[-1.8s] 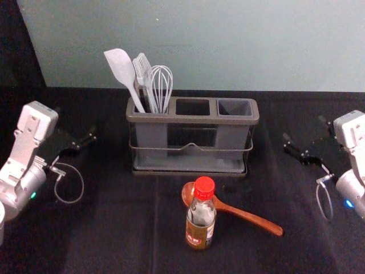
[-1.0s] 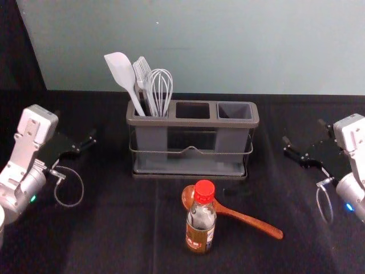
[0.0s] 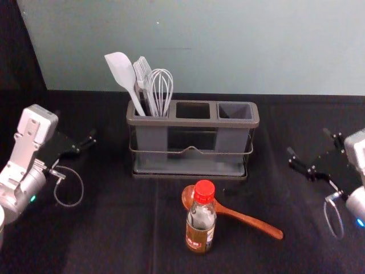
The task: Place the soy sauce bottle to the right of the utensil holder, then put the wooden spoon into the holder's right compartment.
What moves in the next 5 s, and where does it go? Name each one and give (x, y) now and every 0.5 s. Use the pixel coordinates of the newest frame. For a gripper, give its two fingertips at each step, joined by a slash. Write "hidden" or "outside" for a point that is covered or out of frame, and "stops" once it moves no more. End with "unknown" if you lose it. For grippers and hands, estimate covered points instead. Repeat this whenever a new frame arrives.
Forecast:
soy sauce bottle with red cap: (201, 217) (201, 217) (201, 217) (201, 217) (201, 217) (201, 217) (202, 216) (203, 214) (204, 213) (221, 197) (252, 181)
robot's right gripper: (290, 150)/(323, 131) (293, 174)/(327, 152) (275, 194)/(307, 168) (246, 213)/(274, 183) (212, 225)/(238, 190) (186, 218)/(212, 182) (181, 209)/(207, 177) (186, 199)/(202, 180) (191, 193)/(202, 180) (208, 178)/(220, 165) (245, 159)/(257, 147)

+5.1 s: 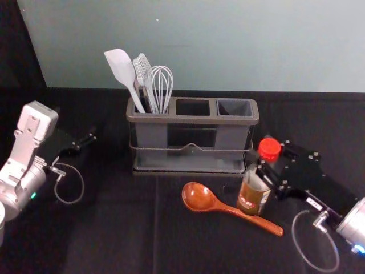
soy sauce bottle with red cap: (258, 178) (281, 172) (285, 162) (282, 151) (278, 143) (276, 141) stops
robot's right gripper: (252, 156)/(264, 145) (275, 146)/(288, 137) (279, 135)/(292, 127) (276, 124)/(288, 117) (273, 116)/(286, 110) (269, 113)/(281, 107) (265, 115)/(284, 105) (268, 118)/(301, 103) (282, 133)/(316, 118) (290, 147)/(325, 131) (287, 170)/(321, 147)

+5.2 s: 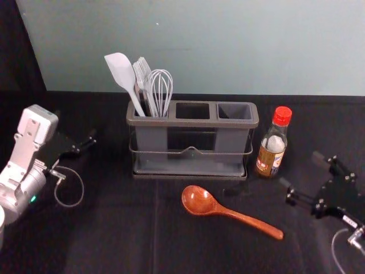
robot's right gripper: (281, 182)/(313, 157) (258, 209)/(283, 177) (244, 223)/(264, 188) (233, 230)/(248, 192) (226, 227)/(238, 190) (223, 228)/(235, 191) (220, 229)/(232, 194) (218, 229)/(231, 195) (217, 230)/(230, 196) stops

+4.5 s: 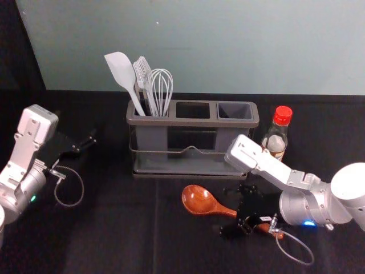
brown wooden spoon: (228, 211) (228, 211) (228, 211) (228, 211) (227, 212) (226, 212) (225, 204) (225, 195) (224, 185) (227, 154) (231, 118)
robot's right gripper: (217, 229)/(230, 196) (216, 230)/(230, 198) (216, 228)/(228, 201) (217, 225)/(226, 205) (222, 215)/(225, 210) (222, 216)/(225, 211) (220, 212)/(222, 206) (220, 208)/(223, 202) (220, 194)/(223, 189) (229, 168)/(232, 163) (239, 128)/(243, 124)

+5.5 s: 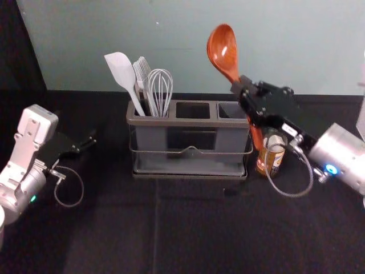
brown wooden spoon: (236, 82) (230, 62) (224, 52) (222, 49) (221, 54) (222, 48) (218, 49) (219, 54) (223, 61) (228, 67) (230, 74)
robot's right gripper: (234, 86)/(239, 83) (229, 66)/(234, 63) (222, 55)/(227, 53) (220, 55)/(225, 53) (218, 60)/(223, 58) (220, 51)/(225, 50) (216, 52)/(221, 50) (216, 56)/(221, 54) (219, 63)/(224, 61) (226, 68)/(231, 66) (230, 77)/(235, 75)

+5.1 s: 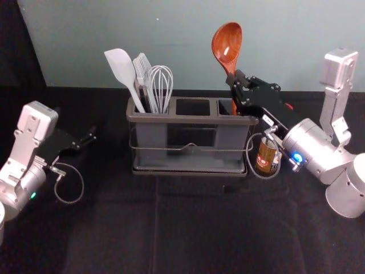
brown wooden spoon: (231, 75) (232, 86) (223, 109) (225, 119) stops
robot's right gripper: (229, 81)/(234, 79) (230, 90)/(235, 88) (223, 94)/(239, 86) (224, 98)/(254, 85) (236, 120)/(266, 106) (259, 151)/(290, 134) (289, 155)/(323, 141) (302, 138)/(340, 126) (294, 133)/(330, 120) stops

